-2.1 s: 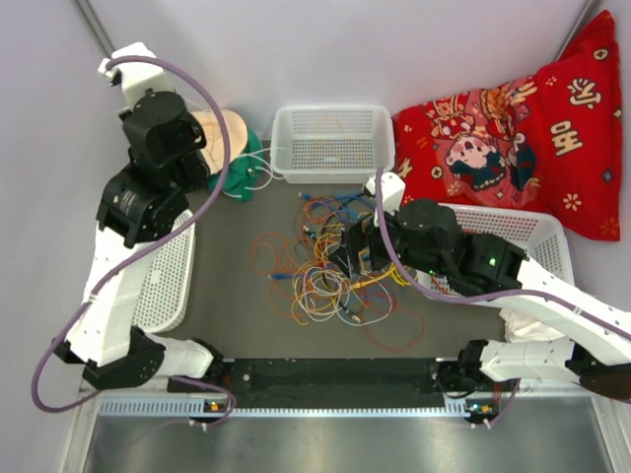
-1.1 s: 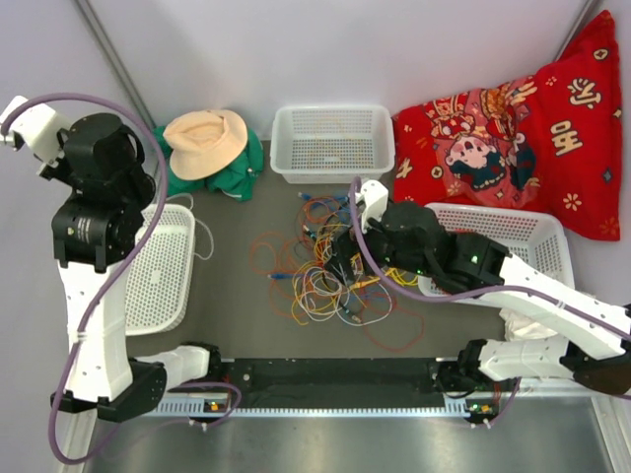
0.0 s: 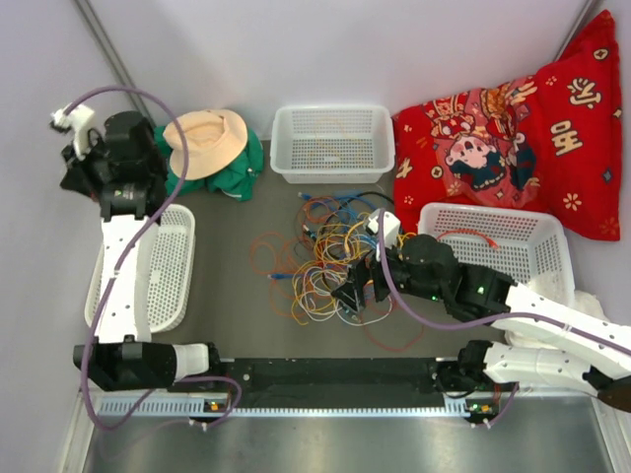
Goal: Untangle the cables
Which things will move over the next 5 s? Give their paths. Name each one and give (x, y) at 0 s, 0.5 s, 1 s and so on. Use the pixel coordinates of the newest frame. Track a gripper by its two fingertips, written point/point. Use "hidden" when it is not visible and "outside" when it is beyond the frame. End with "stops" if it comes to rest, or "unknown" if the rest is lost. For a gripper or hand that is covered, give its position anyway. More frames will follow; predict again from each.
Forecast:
white cable: (116, 241) (125, 257) (132, 267) (133, 268) (133, 268) hidden hidden hidden hidden (133, 268) (133, 268)
white cable: (320, 289) (320, 289) (320, 289) (320, 289) (321, 288) (318, 276) (315, 261) (315, 257) (310, 231) (393, 192) (400, 203)
robot's left gripper: (62, 186)/(62, 186) (69, 243)/(91, 212) (139, 198)/(166, 166) (298, 269)/(333, 270) (312, 297)/(313, 297) (308, 223)/(308, 223) (306, 167)/(306, 167) (318, 170)/(318, 170) (305, 172)/(305, 172) (240, 200)/(277, 199) (279, 208)/(306, 220)
robot's right gripper: (333, 291)/(357, 268) (333, 291)/(357, 268) (335, 287)/(362, 266) (343, 281)/(374, 264) (348, 284)/(380, 268) (361, 275)/(393, 261) (346, 271)/(375, 253) (306, 266)/(333, 245) (314, 241)/(314, 241) (383, 131)/(383, 131) (368, 174)/(368, 174)

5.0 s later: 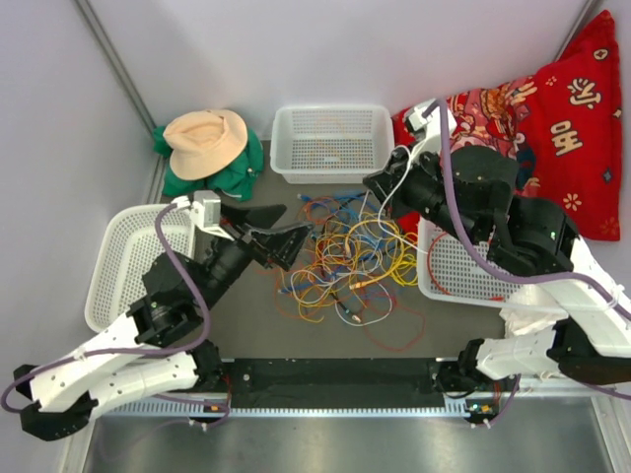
white cable: (396, 205) (396, 205) (371, 207) (218, 198) (174, 200) (148, 208) (153, 212) (180, 205) (196, 200) (168, 202) hidden
robot's left gripper: (288, 206)/(314, 221) (334, 210)/(357, 232) (354, 221)/(354, 221) (213, 184)/(213, 184) (116, 189)/(116, 189) (118, 205)/(118, 205) (169, 189)/(169, 189) (230, 149)/(230, 149) (162, 165)/(162, 165) (102, 160)/(102, 160) (75, 133)/(75, 133)
robot's right gripper: (366, 177)/(367, 177) (354, 192)/(354, 192) (339, 218)/(364, 204) (345, 239)/(381, 222) (343, 255)/(378, 238) (344, 263)/(377, 246) (340, 266)/(373, 249) (336, 267)/(370, 250) (343, 265)/(377, 248) (339, 267)/(372, 248) (336, 275)/(367, 255)

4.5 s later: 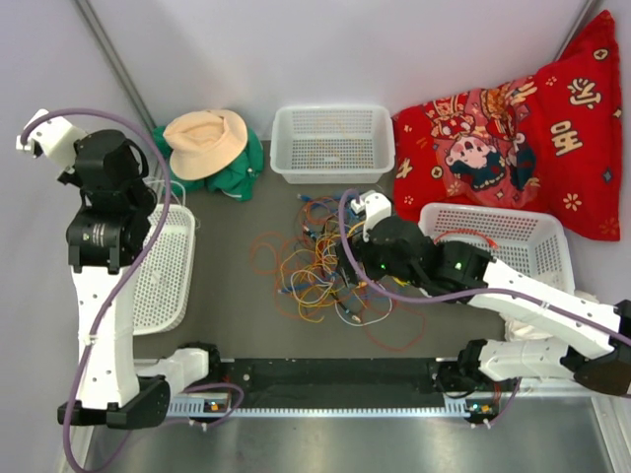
white cable: (166, 202) hidden hidden (131, 254) (138, 266) stops
white cable: (323, 276) (323, 276) (323, 276) (323, 276) (323, 276) (323, 276) (323, 276) (323, 276) (333, 247) (342, 229) (343, 229)
thin yellow cable: (312, 282) (312, 282) (312, 282) (312, 282) (312, 282) (312, 282) (312, 282) (312, 282) (302, 274) stops
robot's left gripper: (97, 161)/(97, 161) (68, 133)/(68, 133) (78, 169)/(78, 169) (102, 240)/(114, 218) (157, 231)/(182, 201) (287, 260)/(320, 255) (285, 275)/(315, 270) (304, 269)/(304, 269) (313, 202)/(313, 202) (336, 191)/(336, 191) (339, 191)/(339, 191)
robot's right gripper: (338, 267)/(371, 247) (336, 275)/(366, 256) (338, 277)/(368, 258) (342, 281)/(372, 262) (343, 279)/(374, 260) (345, 276)/(379, 260) (349, 280)/(382, 265) (354, 279)/(389, 265) (375, 248)/(410, 236) (335, 254)/(360, 236) (311, 243)/(327, 231)

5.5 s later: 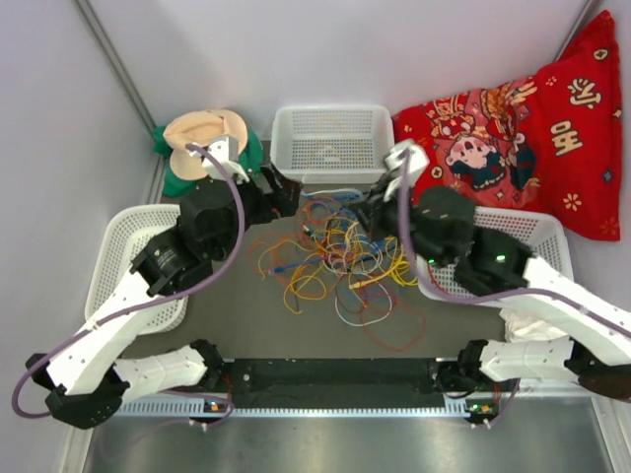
white cable: (347, 229) (368, 220) (370, 223) (368, 227) (353, 220) (337, 194) (336, 185) (319, 148) (257, 91) (264, 140) (225, 205)
thin yellow cable: (300, 272) (314, 275) (317, 276) (317, 276) (320, 276) (325, 276) (325, 276) (325, 276) (325, 276) (325, 276) (332, 289)
robot's left gripper: (264, 190)/(299, 183) (265, 213)/(297, 210) (341, 210)/(365, 235) (368, 211)/(381, 225) (361, 185)/(361, 185) (342, 133)/(342, 133) (346, 143)/(346, 143) (299, 96)/(299, 96) (275, 39)/(275, 39) (286, 81)/(286, 81) (230, 148)/(230, 148)
robot's right gripper: (350, 202)/(350, 202) (385, 169)/(385, 169) (369, 180)/(369, 180) (362, 194)/(362, 194) (378, 226)/(412, 213) (349, 258)/(378, 244) (320, 226)/(325, 224) (360, 242)/(360, 242) (371, 283)/(381, 282) (354, 264)/(383, 256) (362, 263)/(390, 252)

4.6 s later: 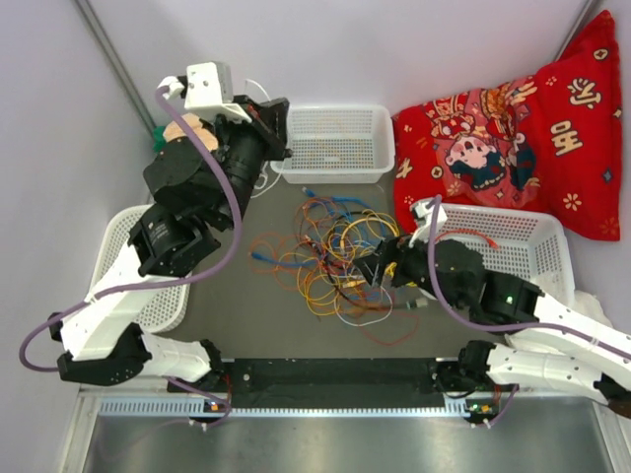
white cable: (266, 153) (209, 224) (154, 246) (143, 264) (144, 268) stops
thin yellow cable: (325, 276) (335, 293) (335, 294) (335, 294) (335, 294) (336, 292) (339, 283) (360, 195) (383, 162) (340, 146) (339, 136)
robot's left gripper: (283, 100)/(283, 100) (201, 170)/(201, 170) (135, 211)/(135, 211) (136, 258)/(159, 229) (241, 230)/(272, 213) (272, 274)/(304, 265) (266, 279)/(296, 268) (257, 257)/(286, 247) (264, 258)/(292, 249) (256, 283)/(283, 271) (259, 307)/(287, 297)
robot's right gripper: (355, 259)/(384, 250) (359, 268)/(387, 256) (351, 280)/(377, 266) (353, 280)/(379, 266) (353, 275)/(383, 262) (356, 286)/(376, 278) (363, 271)/(363, 271) (387, 164)/(387, 164) (399, 121)/(399, 121) (353, 104)/(353, 104) (346, 69)/(352, 69)

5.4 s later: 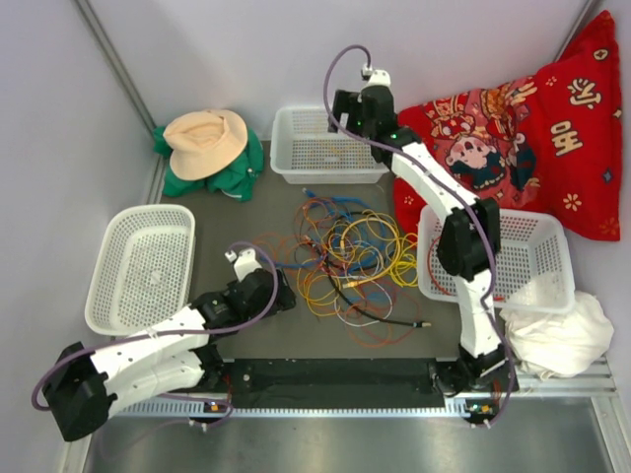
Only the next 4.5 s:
thick yellow network cable: (370, 250) (370, 250) (370, 250) (370, 250) (370, 250) (368, 251) (337, 258) (332, 260) (353, 249) (352, 246)
tangle of multicoloured cables: (342, 266) (342, 266) (342, 266) (342, 266) (342, 266) (342, 266) (328, 274) (324, 290) (333, 291) (336, 292)
robot's left gripper: (264, 304)/(293, 295) (270, 292)/(297, 283) (272, 300)/(298, 289) (270, 306)/(295, 294) (271, 311)/(296, 299) (274, 313)/(298, 300) (273, 312)/(297, 299) (263, 264)/(286, 256) (293, 236)/(320, 234) (329, 228)/(329, 228)
robot's right gripper: (329, 119)/(360, 121) (353, 207)/(368, 205) (349, 279)/(374, 271) (351, 267)/(380, 261) (363, 247)/(393, 248) (369, 250)/(397, 257) (362, 257)/(364, 258) (356, 252)/(356, 252) (375, 235)/(376, 235) (372, 243)/(375, 241)

